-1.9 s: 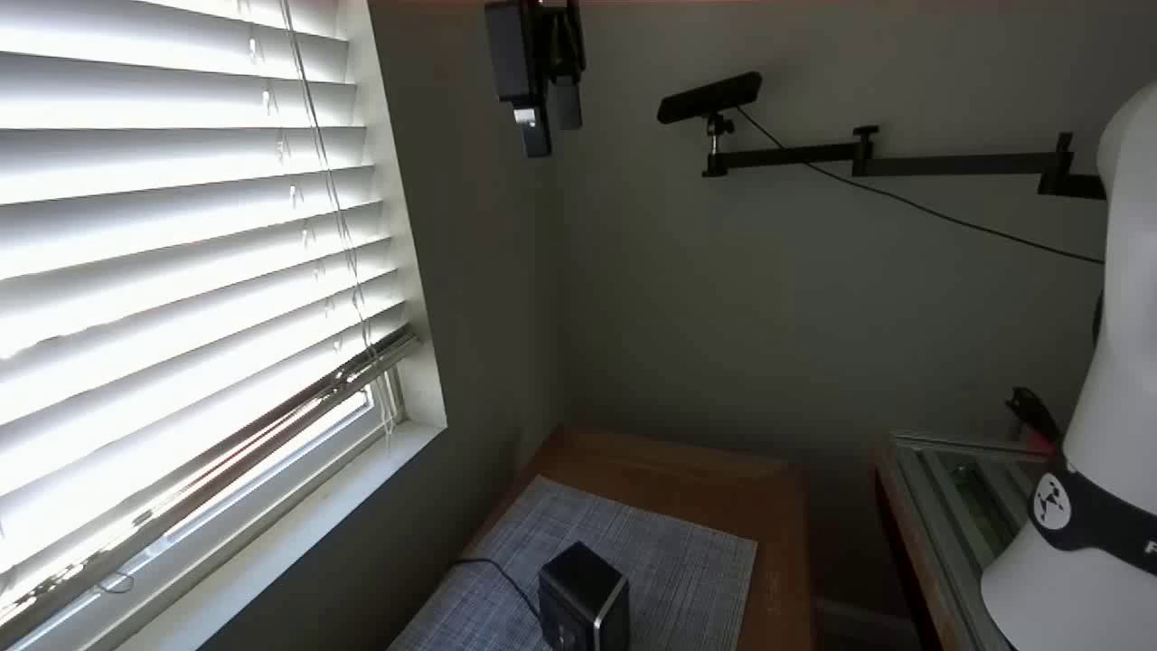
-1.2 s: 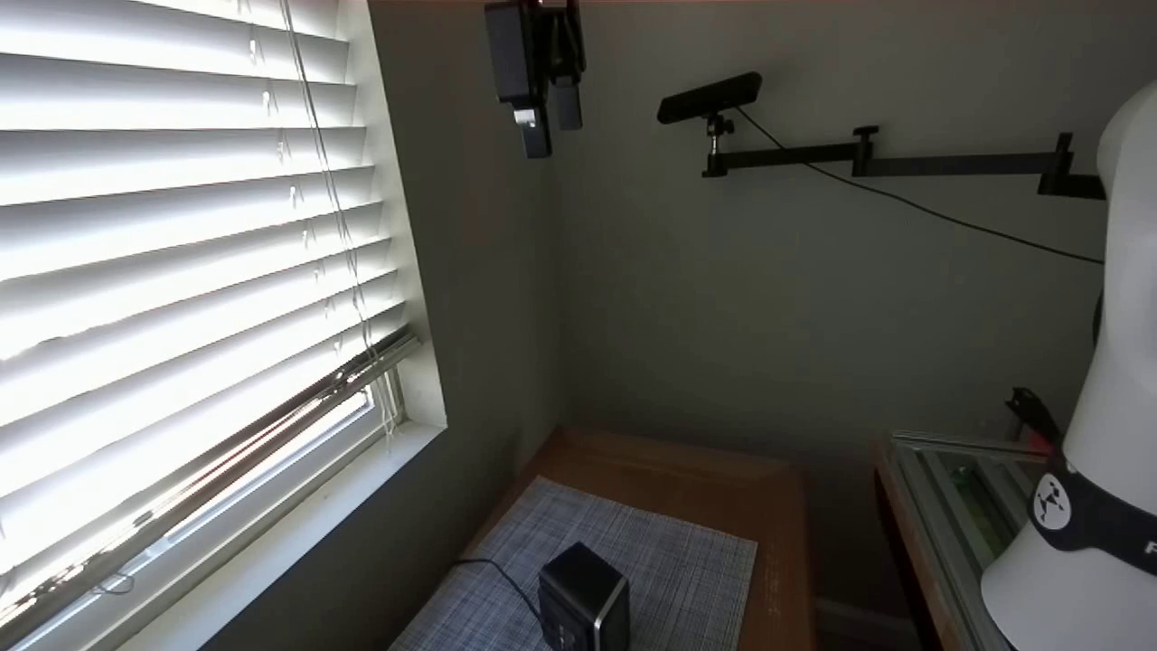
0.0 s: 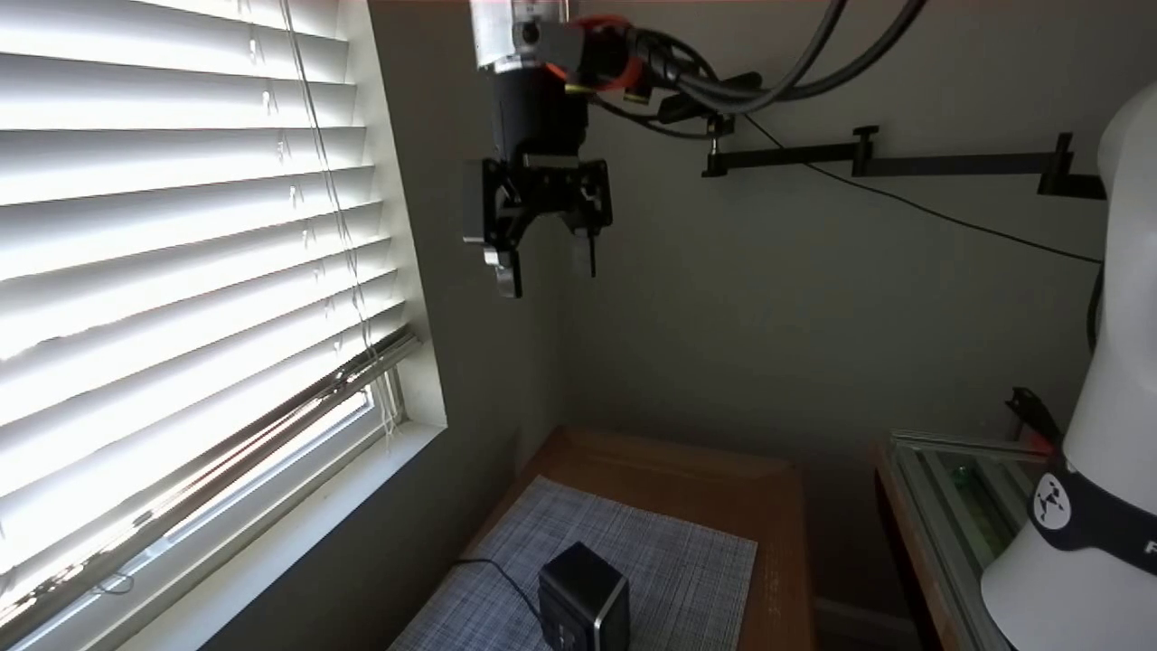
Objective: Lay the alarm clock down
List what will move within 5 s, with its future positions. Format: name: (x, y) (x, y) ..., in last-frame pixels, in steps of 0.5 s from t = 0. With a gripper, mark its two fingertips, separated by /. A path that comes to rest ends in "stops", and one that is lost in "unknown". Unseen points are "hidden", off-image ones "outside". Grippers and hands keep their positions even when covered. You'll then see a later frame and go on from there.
gripper: (584, 275)/(517, 294) (630, 373)/(554, 391) (653, 416)/(574, 430) (654, 420)/(573, 433) (665, 473)/(576, 471) (660, 522)/(574, 496) (680, 568)/(596, 532) (677, 589)/(597, 544) (664, 594)/(590, 544) (651, 601)/(579, 548) (643, 603)/(574, 549)

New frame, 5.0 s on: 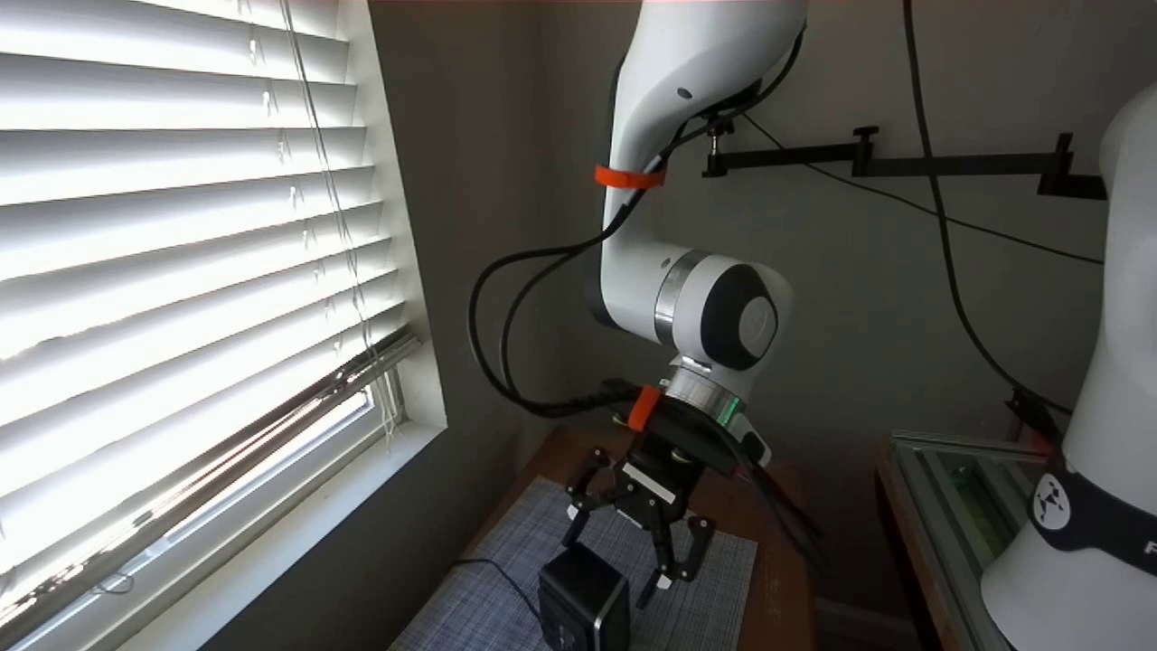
black alarm clock: (584, 608) (584, 608) (584, 608) (583, 608) (581, 606) (583, 601) (587, 593) (595, 582) (589, 602) stops
gripper: (643, 603)/(574, 549) (638, 595)/(572, 540) (635, 600)/(571, 543) (633, 607)/(572, 552) (626, 607)/(574, 558) (627, 606)/(574, 557) (631, 588)/(575, 545) (636, 567)/(573, 536) (633, 570)/(563, 545) (626, 525)/(547, 514) (613, 504)/(534, 522)

